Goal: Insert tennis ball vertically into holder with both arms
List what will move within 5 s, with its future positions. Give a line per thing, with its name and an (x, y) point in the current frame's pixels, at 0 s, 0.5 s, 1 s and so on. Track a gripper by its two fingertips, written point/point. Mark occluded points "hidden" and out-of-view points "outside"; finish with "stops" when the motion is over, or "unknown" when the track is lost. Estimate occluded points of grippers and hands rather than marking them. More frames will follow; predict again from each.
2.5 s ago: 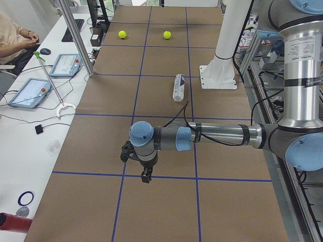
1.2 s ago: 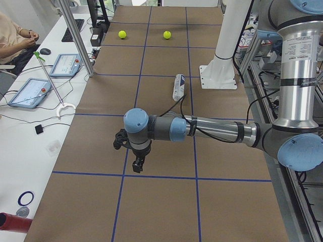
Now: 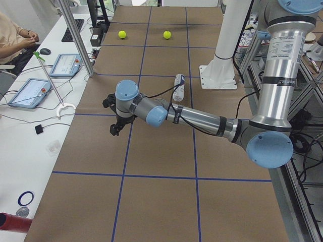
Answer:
robot's left gripper: (118, 135)/(131, 124) (122, 104)/(136, 99) (133, 78)/(146, 77) (152, 72)/(163, 71) (168, 71)/(179, 71) (173, 73)/(184, 75) (174, 75)/(185, 77) (174, 78)/(185, 79) (174, 80)/(185, 82) (176, 81)/(185, 82) (175, 76)/(184, 78)

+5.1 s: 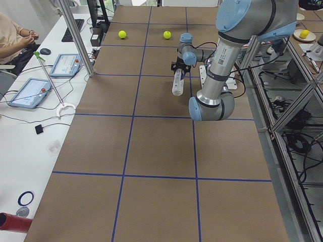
clear tennis ball can with white label: (179, 82) (173, 71) (168, 60) (160, 60) (151, 60) stops
robot's left gripper: (175, 75)/(184, 76) (167, 59)/(176, 61) (163, 46)/(172, 47) (150, 40)/(160, 40) (142, 43)/(151, 42) (141, 46)/(150, 45) stops
robot's right gripper: (159, 8)/(158, 3) (159, 9)/(158, 4) (158, 9)/(157, 4) (156, 10)/(155, 6) (155, 15)/(154, 11) (158, 24)/(158, 19) (166, 31)/(166, 26) (168, 35)/(167, 29) (170, 38)/(169, 32) (169, 39)/(168, 35) (165, 38)/(164, 36)

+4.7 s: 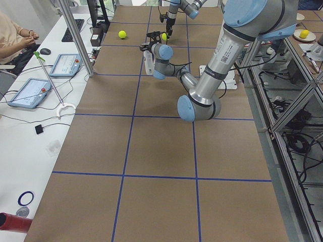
clear tennis ball can with white label: (149, 61) (149, 62) (151, 62) (154, 61) (157, 60) (158, 57) (158, 58) (158, 59) stops
yellow tennis ball: (166, 36) (160, 34) (156, 31) (156, 29) (155, 26) (154, 17) (155, 24) (157, 31) (158, 38) (158, 41) (158, 45)
robot's left gripper: (142, 46)/(151, 44) (142, 47)/(151, 45) (144, 49)/(153, 47) (148, 52)/(156, 50) (151, 47)/(160, 45) (153, 45)/(162, 43) (153, 46)/(162, 44) (152, 48)/(162, 46) stops
robot's right gripper: (169, 39)/(167, 36) (163, 37)/(162, 35) (159, 31)/(159, 30) (160, 28)/(160, 28) (158, 28)/(158, 28) (156, 17)/(156, 18) (154, 22)/(154, 22) (158, 34)/(158, 32) (161, 40)/(162, 37) (161, 44)/(161, 41) (160, 45)/(160, 42)

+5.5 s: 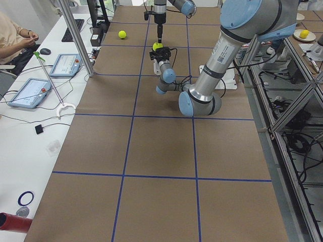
yellow tennis ball: (157, 48) (158, 49) (159, 49) (159, 50) (160, 51) (161, 52) stops
robot's left gripper: (153, 49)/(162, 47) (153, 49)/(162, 48) (153, 51)/(162, 49) (155, 52)/(164, 50) (156, 52)/(165, 50) (155, 53)/(166, 51) (154, 55)/(166, 53) (155, 55)/(166, 53) (155, 58)/(167, 56) stops
robot's right gripper: (160, 44)/(161, 39) (160, 43)/(161, 39) (160, 40)/(160, 36) (158, 35)/(157, 31) (156, 31)/(154, 26) (156, 31)/(154, 26) (156, 31)/(154, 26) (156, 31)/(155, 26) (156, 31)/(155, 26) (150, 28)/(147, 23) (140, 27)/(136, 22)

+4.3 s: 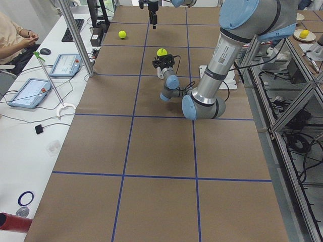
yellow tennis ball: (122, 34) (122, 34) (122, 34) (122, 34) (122, 34) (122, 33) (123, 32) (124, 30) (135, 31) (148, 32) (158, 33)
robot's right gripper: (155, 30)/(152, 25) (144, 27)/(141, 21) (136, 29)/(133, 24) (130, 32)/(127, 26) (124, 37)/(122, 31) (125, 39)/(123, 33) (122, 36)/(121, 31) (124, 34)/(123, 30) (133, 29)/(133, 28) (149, 30)/(150, 29) (161, 37)/(161, 34)

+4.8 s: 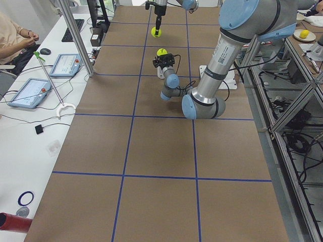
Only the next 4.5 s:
yellow tennis ball: (162, 53) (162, 53) (162, 53) (162, 55) (162, 63) (161, 74) stops
yellow tennis ball: (156, 32) (161, 35) (162, 39) (162, 44) (163, 47) (163, 48) (162, 51) (162, 53) (162, 57) (162, 68)
robot's right gripper: (157, 35)/(157, 33) (164, 39)/(164, 35) (163, 43)/(163, 39) (163, 49)/(164, 44) (164, 51)/(164, 46) (164, 51)/(164, 46) (164, 53)/(164, 47) (164, 53)/(164, 47) (164, 52)/(164, 48) (163, 52)/(163, 52)

